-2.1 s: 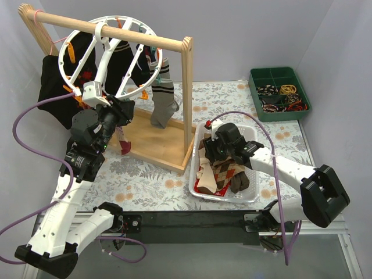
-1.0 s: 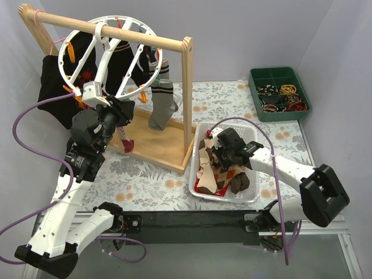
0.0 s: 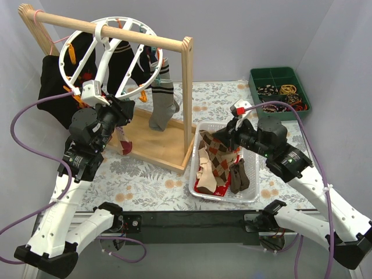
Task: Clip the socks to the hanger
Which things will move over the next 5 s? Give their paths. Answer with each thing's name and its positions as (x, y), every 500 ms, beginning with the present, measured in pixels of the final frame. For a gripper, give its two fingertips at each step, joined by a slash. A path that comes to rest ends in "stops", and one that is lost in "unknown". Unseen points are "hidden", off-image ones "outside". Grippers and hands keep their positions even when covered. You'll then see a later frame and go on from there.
brown argyle sock: (217, 156) (171, 147) (154, 140) (155, 126) (150, 129) (150, 128) (150, 127) (148, 127) (146, 127) (143, 130) (142, 130)
robot's right gripper: (214, 133)/(214, 133) (172, 131)/(172, 131) (154, 121)/(154, 121) (151, 113)/(151, 113) (147, 115)/(147, 115) (146, 114)/(146, 114) (144, 115)/(144, 115) (142, 117)/(142, 117) (139, 115)/(139, 115) stops

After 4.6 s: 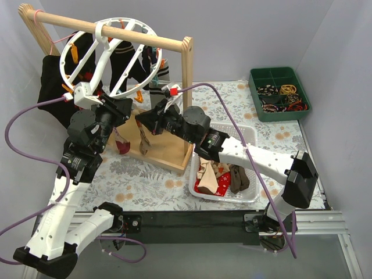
brown argyle sock: (142, 130) (142, 130) (143, 130) (143, 131) (142, 130) (142, 129) (141, 127) (124, 125) (129, 127) (124, 124) (126, 123)
robot's left gripper: (125, 101)/(130, 98) (124, 101)/(128, 99) (122, 102)/(127, 99) (123, 102)/(128, 99) (125, 101)/(129, 98) (124, 102)/(130, 98) (117, 104)/(131, 96) (110, 111)/(127, 103) (122, 105)/(138, 102) (126, 100)/(143, 94) (124, 104)/(137, 98)
robot's right gripper: (137, 115)/(137, 115) (137, 115)/(137, 115) (139, 117)/(139, 117) (138, 117)/(138, 117) (137, 117)/(137, 117) (137, 115)/(137, 115) (134, 117)/(139, 113) (156, 127)/(167, 115) (191, 137)/(206, 125) (189, 140)/(204, 126) (165, 131)/(177, 115)

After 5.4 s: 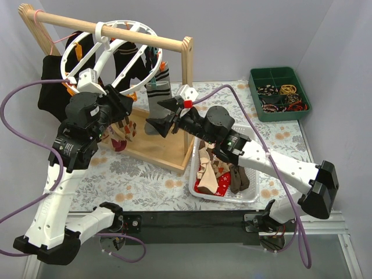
brown argyle sock: (124, 122) (125, 125) (123, 125) (121, 127) (120, 127) (120, 128) (114, 127) stops
orange clip: (133, 96) (139, 96) (136, 96) (132, 98) (129, 99) (126, 100) (126, 104) stops
robot's left gripper: (123, 101)/(131, 98) (124, 100)/(128, 98) (122, 99)/(125, 98) (118, 101)/(121, 99) (111, 103)/(121, 98) (113, 101)/(125, 95) (113, 102)/(125, 98) (117, 100)/(125, 97) stops
robot's right gripper: (146, 118)/(157, 102) (136, 112)/(146, 97) (131, 104)/(142, 90) (126, 103)/(130, 95) (127, 103)/(129, 99) (122, 107)/(125, 103) (123, 107)/(126, 104) (123, 107)/(126, 104) (134, 125)/(143, 112) (186, 140)/(200, 129) (226, 145)/(241, 142)

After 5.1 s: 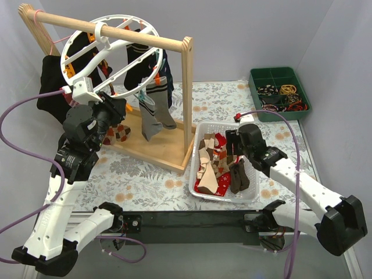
brown argyle sock: (225, 158) (225, 158) (225, 156) (224, 151) (208, 145) (179, 142) (159, 141) (153, 136) stops
robot's left gripper: (119, 100)/(124, 99) (120, 100)/(124, 99) (120, 101)/(125, 99) (120, 101)/(125, 99) (122, 100)/(126, 99) (127, 100)/(131, 99) (127, 99)/(132, 98) (129, 100)/(133, 99) stops
robot's right gripper: (227, 145)/(242, 143) (230, 146)/(242, 146) (234, 146)/(236, 146) (230, 135)/(230, 135) (207, 132)/(207, 132) (165, 132)/(165, 132) (148, 128)/(148, 128) (143, 123)/(143, 123) stops

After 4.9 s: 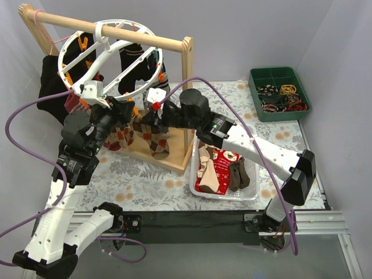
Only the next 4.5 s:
brown argyle sock: (152, 134) (151, 133) (151, 133) (151, 132) (147, 130) (136, 123) (141, 126) (138, 123) stops
orange clip: (133, 108) (133, 108) (133, 108) (132, 105) (130, 100) stops
robot's left gripper: (130, 101)/(134, 102) (129, 102)/(133, 102) (129, 102)/(133, 102) (128, 103)/(136, 104) (119, 104)/(139, 104) (89, 130)/(110, 127) (60, 166)/(76, 161) (62, 167)/(79, 160) (66, 165)/(83, 158) (67, 165)/(85, 157)
robot's right gripper: (140, 120)/(140, 120) (140, 120)/(140, 120) (140, 120)/(140, 120) (140, 119)/(140, 119) (144, 123)/(149, 109) (197, 136)/(213, 120) (247, 142)/(271, 136) (259, 147)/(283, 144) (258, 149)/(281, 147) (258, 149)/(282, 147)

